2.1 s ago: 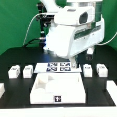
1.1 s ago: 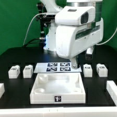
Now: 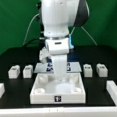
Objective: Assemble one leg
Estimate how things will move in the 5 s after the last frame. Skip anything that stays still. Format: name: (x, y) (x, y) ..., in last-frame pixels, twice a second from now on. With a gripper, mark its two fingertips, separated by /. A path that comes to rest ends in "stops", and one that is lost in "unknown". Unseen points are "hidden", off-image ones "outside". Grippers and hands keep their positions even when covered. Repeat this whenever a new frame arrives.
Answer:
white square tabletop: (58, 88) (58, 88) (59, 88) (66, 89) (75, 91) (84, 93) (86, 96) stops
gripper: (60, 80)/(58, 73) (59, 80)/(59, 74) (59, 77)/(59, 77) (59, 77)/(59, 77) (61, 78)/(61, 77) (79, 82)/(79, 81) (83, 85)/(83, 84) (83, 86)/(83, 84) (84, 89)/(82, 81) (84, 90)/(81, 81) (83, 84)/(83, 76)

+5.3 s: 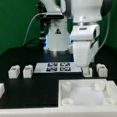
white table leg with tags: (102, 70) (102, 70) (102, 70) (102, 70) (102, 70) (102, 70) (102, 70) (103, 70) (103, 70) (103, 70) (104, 68)
gripper: (87, 75)/(91, 68) (92, 70)/(104, 65) (101, 68)/outside (99, 69)/(116, 66) (99, 69)/(116, 68) (98, 70)/(115, 69) (96, 71)/(112, 70) (99, 71)/(109, 71) (100, 71)/(108, 71) (100, 71)/(108, 71) (101, 69)/(109, 68)

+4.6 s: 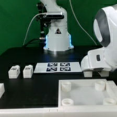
white table leg with tags: (103, 70) (105, 67) (102, 58) (105, 62) (109, 64) (110, 73) (110, 83) (112, 87) (111, 87) stops
gripper: (100, 71)/(108, 71) (102, 67)/(110, 66) (98, 57)/(107, 55) (100, 59)/(110, 57) (105, 59)/(115, 57) (101, 62)/(112, 61) (104, 76)/(115, 74) (106, 79)/(116, 78) (106, 80)/(116, 78) stops

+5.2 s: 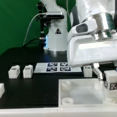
white table leg with tags: (111, 88) (110, 91) (110, 91) (110, 91) (110, 91) (110, 91) (110, 91) (110, 91) (110, 91) (109, 90) (109, 90)
gripper: (105, 81)/(115, 79) (105, 85)/(116, 83) (104, 85)/(116, 83) (98, 86)/outside (98, 86)/outside (98, 83)/outside (98, 81)/outside (97, 85)/outside (100, 86)/outside (103, 85)/(114, 83) (103, 83)/(114, 84)

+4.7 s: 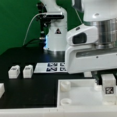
white table leg with tags: (109, 90) (108, 90) (110, 90) (110, 91) (111, 91) (111, 91) (112, 91) (110, 91) stops
gripper: (102, 84)/(114, 83) (104, 82)/(115, 84) (109, 82)/(115, 86) (111, 81)/outside (108, 80)/outside (96, 84)/outside (105, 84)/outside (106, 83)/(116, 86) (114, 83)/outside (111, 81)/outside (103, 82)/outside

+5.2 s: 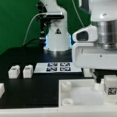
gripper: (102, 83)/outside (103, 84)/outside (105, 83)/(116, 85) (108, 82)/(113, 87) (110, 80)/outside (102, 82)/outside (97, 88)/outside (104, 88)/(116, 89) (105, 86)/(111, 91) (106, 85)/(111, 93) (103, 84)/outside

